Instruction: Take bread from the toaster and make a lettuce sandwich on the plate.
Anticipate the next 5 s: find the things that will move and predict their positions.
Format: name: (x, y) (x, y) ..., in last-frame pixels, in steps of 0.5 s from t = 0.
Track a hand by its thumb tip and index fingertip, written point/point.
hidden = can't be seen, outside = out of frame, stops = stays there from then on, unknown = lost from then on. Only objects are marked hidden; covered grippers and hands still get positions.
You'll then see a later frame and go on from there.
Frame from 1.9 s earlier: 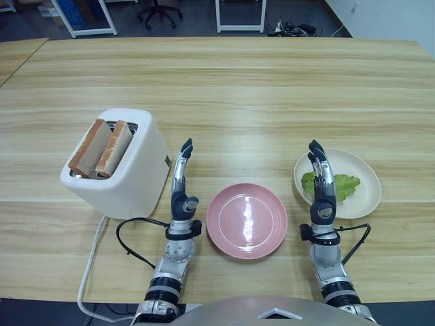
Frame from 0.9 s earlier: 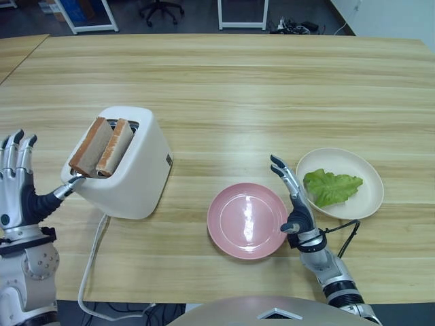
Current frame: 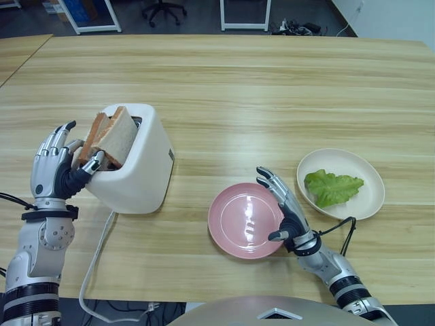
white bread slice: (102, 145) (100, 145) (99, 145) (80, 126) (55, 97) (237, 203) (247, 225) stops
green lettuce leaf: (332, 187) (332, 187) (331, 187) (331, 187) (331, 187) (332, 186) (331, 186) (330, 186) (338, 181) (318, 164) (239, 238)
cream plate: (338, 183) (338, 183) (338, 183) (338, 183) (338, 183) (338, 183) (338, 183) (338, 183) (354, 177) (349, 179) (349, 179)
left robot hand: (103, 153)/(83, 142) (97, 151)/(80, 142) (92, 149)/(77, 141) (62, 126)/(50, 120) (20, 101)/(11, 96) (220, 190)/(220, 179) (234, 212)/(231, 202) (226, 210)/(226, 195) (224, 205)/(225, 192) (197, 185)/(196, 172) (173, 196)/(133, 124)
right robot hand: (268, 238)/(256, 179) (270, 236)/(257, 177) (271, 233)/(259, 176) (272, 231)/(261, 174) (273, 230)/(263, 173) (313, 204)/(322, 143) (345, 181)/(370, 139) (337, 199)/(349, 162) (353, 192)/(353, 182) (344, 171)/(343, 159) (261, 230)/(254, 220)

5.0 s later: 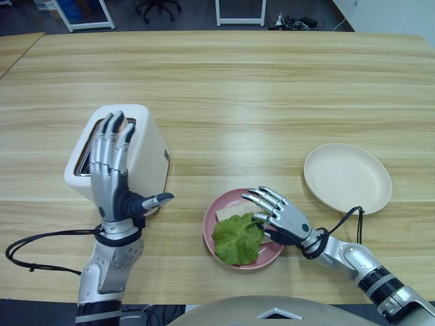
white bread slice: (245, 227) (245, 227) (245, 227) (245, 227) (246, 227) (246, 227) (246, 227) (245, 227) (248, 231) (258, 225) (264, 223)
white bread slice: (121, 149) (121, 149) (121, 149) (119, 147) (117, 143) (152, 161) (197, 185) (241, 209) (245, 220) (255, 217) (261, 218)
green lettuce leaf: (239, 238) (242, 221) (237, 220) (237, 220) (238, 220) (238, 220) (237, 220) (237, 221) (245, 223) (255, 219) (260, 217)
pink plate: (245, 229) (245, 229) (245, 229) (245, 229) (245, 229) (245, 229) (245, 229) (245, 229) (252, 232) (264, 229) (270, 228)
left robot hand: (173, 196)/(133, 124) (139, 188)/(90, 138) (129, 176)/(86, 133) (119, 166)/(93, 144) (111, 152)/(97, 141) (141, 159)/(134, 152) (182, 171)/(179, 166) (222, 183)/(224, 181) (229, 196)/(227, 193) (235, 199)/(233, 196) (240, 202)/(239, 198)
right robot hand: (261, 230)/(254, 220) (264, 212)/(260, 204) (265, 237)/(256, 195) (263, 241)/(254, 193) (262, 243)/(255, 194) (265, 244)/(259, 190) (269, 246)/(264, 184) (273, 247)/(269, 179) (266, 255)/(255, 190) (277, 277)/(251, 219) (287, 286)/(255, 232)

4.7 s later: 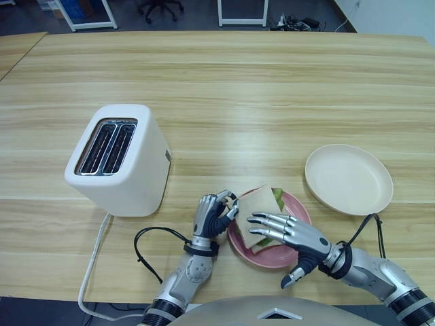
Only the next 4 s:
white bread slice: (262, 223) (265, 223) (267, 221) (270, 207) (262, 193) (250, 172) (241, 155) (240, 153) (240, 151)
white bread slice: (259, 216) (262, 219) (266, 218) (267, 204) (258, 190) (247, 169) (238, 152) (237, 150) (237, 149)
green lettuce leaf: (259, 217) (260, 217) (262, 213) (262, 201) (251, 188) (240, 168) (231, 152) (231, 150) (230, 148)
pink plate: (269, 228) (271, 228) (274, 225) (275, 211) (263, 195) (251, 174) (241, 156) (241, 154) (241, 153)
left robot hand: (237, 201)/(235, 197) (242, 203)/(241, 198) (237, 200)/(230, 186) (209, 194)/(183, 155) (237, 236)/(240, 231) (238, 211)/(240, 205) (236, 190)/(237, 179) (225, 188)/(217, 159) (215, 187)/(200, 143)
right robot hand: (281, 285)/(249, 230) (290, 286)/(258, 233) (296, 282)/(265, 231) (292, 249)/(272, 211) (293, 195)/(290, 186) (268, 192)/(265, 184) (253, 190)/(251, 178) (279, 188)/(278, 156) (300, 187)/(300, 138)

